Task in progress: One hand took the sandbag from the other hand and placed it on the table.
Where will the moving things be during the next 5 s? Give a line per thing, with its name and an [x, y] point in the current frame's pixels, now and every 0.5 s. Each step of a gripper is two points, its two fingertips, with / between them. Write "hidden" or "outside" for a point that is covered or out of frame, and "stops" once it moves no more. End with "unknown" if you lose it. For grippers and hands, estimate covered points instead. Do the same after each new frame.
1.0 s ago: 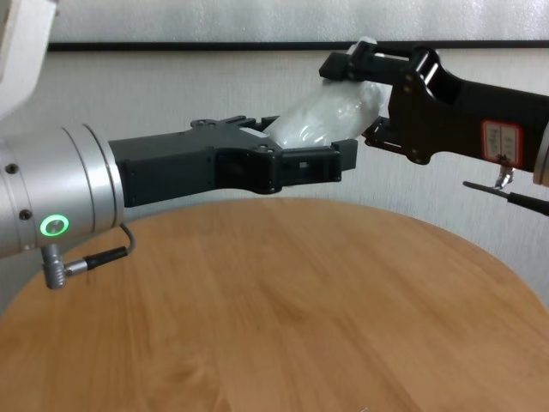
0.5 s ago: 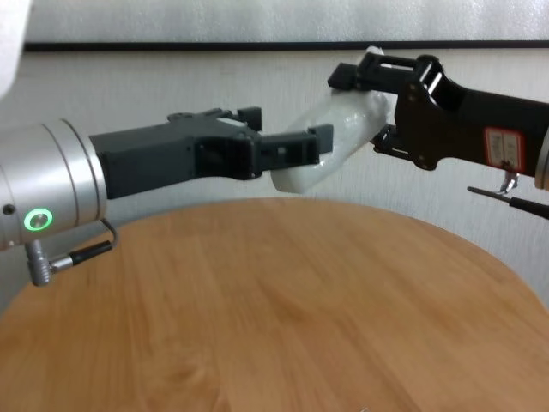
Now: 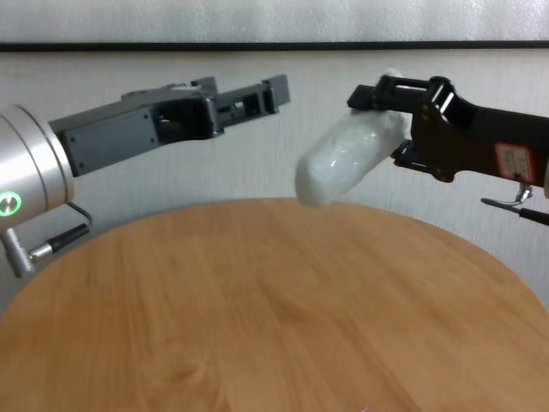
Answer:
white plastic-wrapped sandbag: [353, 146] [371, 156] [376, 163] [390, 172] [403, 185] [463, 218] [504, 245] [511, 261] [504, 269] [500, 274] [487, 291]
robot's left gripper: [212, 75]/[278, 75] [197, 105]/[267, 109] [206, 130]/[278, 141] [203, 131]/[275, 141] [191, 136]/[263, 144] stops
robot's right gripper: [356, 90]/[367, 126] [371, 100]/[384, 134] [377, 111]/[391, 143] [384, 120]/[400, 151] [400, 136]/[418, 165] [442, 175]/[465, 197] [478, 204]/[504, 220] [480, 224]/[508, 236] [476, 234]/[506, 244] [472, 238]/[502, 246] [468, 234]/[507, 246]

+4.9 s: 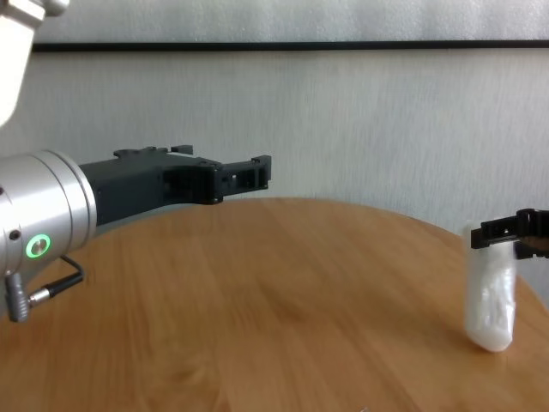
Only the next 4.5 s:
white plastic-wrapped sandbag: [491, 288] [474, 305] stops
robot's right gripper: [469, 235]/[506, 246] [464, 232]/[512, 247] [463, 231]/[515, 247] [459, 227]/[510, 243] [435, 207]/[484, 220] [409, 187]/[458, 194] [380, 171]/[429, 172] [345, 170]/[394, 168] [316, 174]/[367, 170] [307, 179]/[359, 174]

